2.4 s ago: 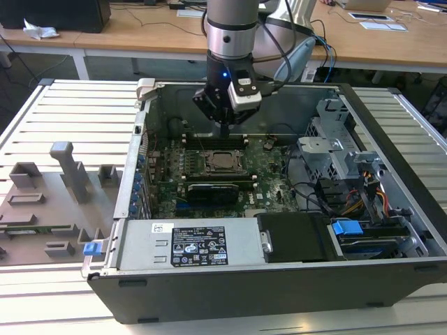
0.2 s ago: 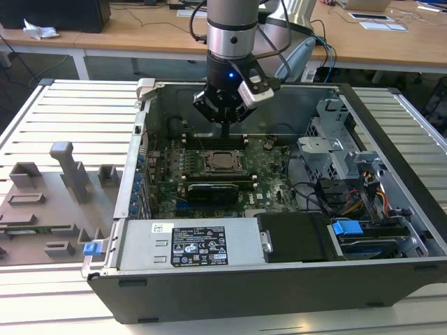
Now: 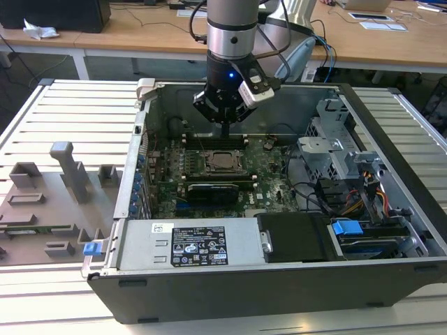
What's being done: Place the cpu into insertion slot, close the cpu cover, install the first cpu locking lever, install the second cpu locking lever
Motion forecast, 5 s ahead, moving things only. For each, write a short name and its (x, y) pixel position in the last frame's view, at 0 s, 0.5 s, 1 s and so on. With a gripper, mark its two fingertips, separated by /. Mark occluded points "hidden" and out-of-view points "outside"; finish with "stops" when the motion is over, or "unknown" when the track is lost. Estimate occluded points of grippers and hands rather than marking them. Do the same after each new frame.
gripper: (225, 137)/(225, 137) (224, 137)/(224, 137) (221, 137)/(221, 137) (216, 137)/(215, 137) (211, 137)/(211, 137) (207, 137)/(207, 137) (201, 137)/(201, 137) (197, 137)/(197, 137) (194, 135)/(194, 135) (191, 134)/(191, 134) (189, 132)/(189, 132)

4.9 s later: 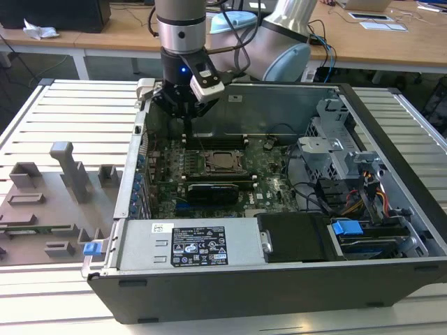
thin metal CPU locking lever: (200, 142) (200, 142) (201, 141) (203, 140) (213, 143) (219, 144) stops
gripper: (190, 133)/(189, 133) (188, 133)/(188, 133) (192, 132)/(192, 132) (198, 132)/(198, 132) (203, 132)/(203, 132) (210, 132)/(209, 132) stops

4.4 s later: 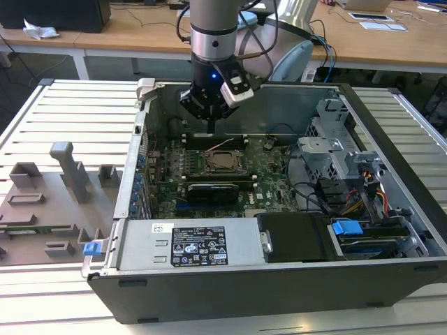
gripper: (211, 133)/(211, 133) (211, 132)/(211, 132) (211, 135)/(211, 135) (211, 136)/(211, 136) (211, 139)/(211, 139) (211, 141)/(210, 141) (212, 143)/(212, 143) (216, 144)/(216, 144) (220, 145)/(220, 145) (225, 146)/(224, 146) (226, 147)/(226, 147)

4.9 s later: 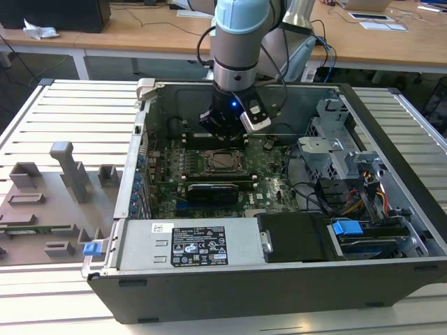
gripper: (226, 147)/(226, 147) (227, 148)/(227, 148) (228, 150)/(228, 150) (228, 149)/(228, 149) (229, 147)/(228, 147) (229, 153)/(229, 153) (230, 161)/(230, 161) (231, 161)/(230, 161) (231, 160)/(230, 160) stops

